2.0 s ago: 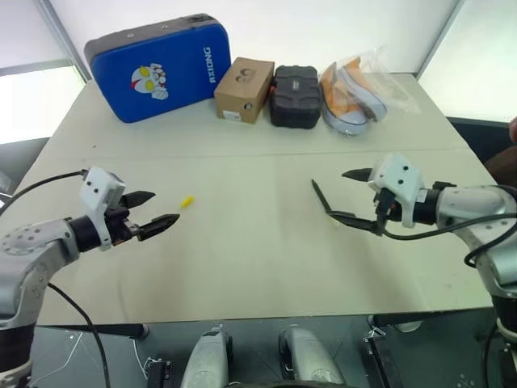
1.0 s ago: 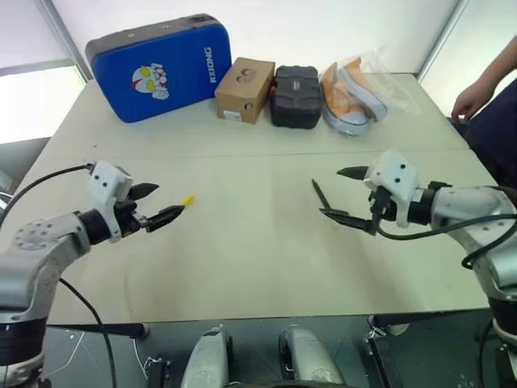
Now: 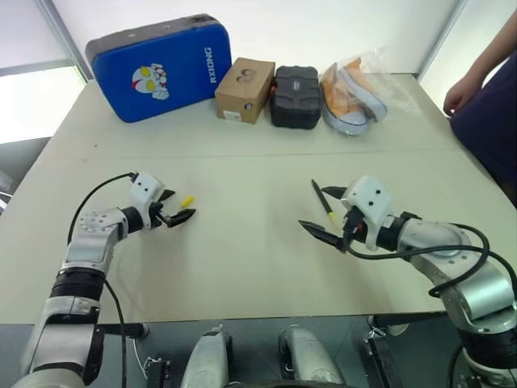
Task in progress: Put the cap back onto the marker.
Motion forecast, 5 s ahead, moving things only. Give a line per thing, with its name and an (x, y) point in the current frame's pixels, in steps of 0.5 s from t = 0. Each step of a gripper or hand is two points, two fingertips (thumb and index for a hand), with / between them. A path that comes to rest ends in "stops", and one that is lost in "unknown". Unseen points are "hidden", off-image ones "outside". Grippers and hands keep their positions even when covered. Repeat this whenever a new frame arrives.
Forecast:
yellow marker cap: (187, 201) (187, 201) (188, 201) (191, 210) (196, 208) (194, 206) (201, 204) (217, 207) (233, 209) (237, 212) (237, 213)
black marker with yellow end: (324, 202) (324, 202) (324, 202) (324, 202) (323, 202) (320, 202) (313, 202) (301, 203) (288, 204) (284, 207) (281, 209)
left gripper: (175, 192)/(196, 209) (179, 192)/(199, 208) (191, 199)/(194, 203) (194, 207)/(198, 212) (198, 205)/(202, 210) (197, 202)/(201, 208) (204, 201)/(208, 207) (221, 203)/(224, 210) (238, 205)/(240, 213) (240, 207)/(243, 215) (241, 208)/(243, 216)
right gripper: (320, 189)/(298, 221) (319, 189)/(296, 221) (319, 188)/(298, 221) (334, 183)/(305, 201) (337, 189)/(311, 198) (326, 197)/(314, 201) (316, 200)/(310, 204) (302, 200)/(299, 206) (288, 200)/(288, 208) (285, 203)/(285, 211) (282, 205)/(282, 212)
human hand: (455, 115)/(447, 114) (455, 116)/(446, 114) (448, 113)/(439, 112) (450, 114)/(442, 113) (450, 115)/(442, 114) (453, 118)/(444, 118) (466, 125)/(454, 122) (486, 141)/(465, 133) (507, 156)/(476, 145) (501, 145)/(475, 137) (491, 137)/(472, 134)

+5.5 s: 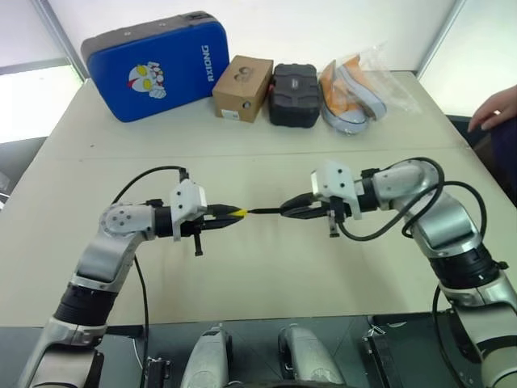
yellow marker cap: (238, 213) (238, 214) (238, 215) (239, 216) (240, 217) (240, 222) (241, 222) (242, 222) (280, 199) (318, 176) (368, 180)
black marker with yellow end: (278, 211) (280, 211) (282, 212) (281, 213) (276, 216) (271, 219) (269, 219) (269, 219) (303, 204) (338, 189) (381, 200)
left gripper: (242, 209)/(244, 217) (242, 210)/(244, 218) (242, 211)/(244, 219) (242, 212)/(244, 220) (243, 213)/(246, 221) (245, 217)/(247, 226) (246, 218)/(247, 226) (246, 218)/(247, 226) (241, 210)/(248, 229) (237, 202)/(248, 231) (238, 194)/(253, 229)
right gripper: (279, 207)/(279, 214) (281, 207)/(281, 215) (283, 208)/(283, 215) (284, 210)/(284, 217) (280, 213)/(281, 220) (276, 215)/(277, 223) (274, 215)/(275, 222) (273, 215)/(274, 222) (307, 200)/(306, 207) (341, 186)/(337, 191) (384, 197)/(377, 201)
human hand: (482, 129)/(469, 132) (463, 118)/(453, 119) (447, 110)/(439, 109) (436, 106)/(429, 103) (434, 106)/(427, 103) stops

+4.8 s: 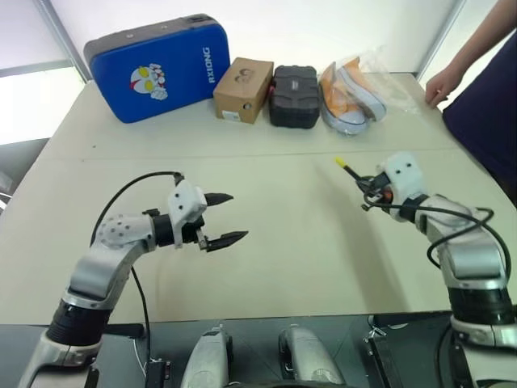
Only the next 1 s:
yellow marker cap: (341, 162) (387, 191) (393, 194)
black marker with yellow end: (359, 179) (396, 211) (400, 216)
right gripper: (362, 177)/(356, 182) (400, 209)/(393, 212) (416, 211)/(387, 218)

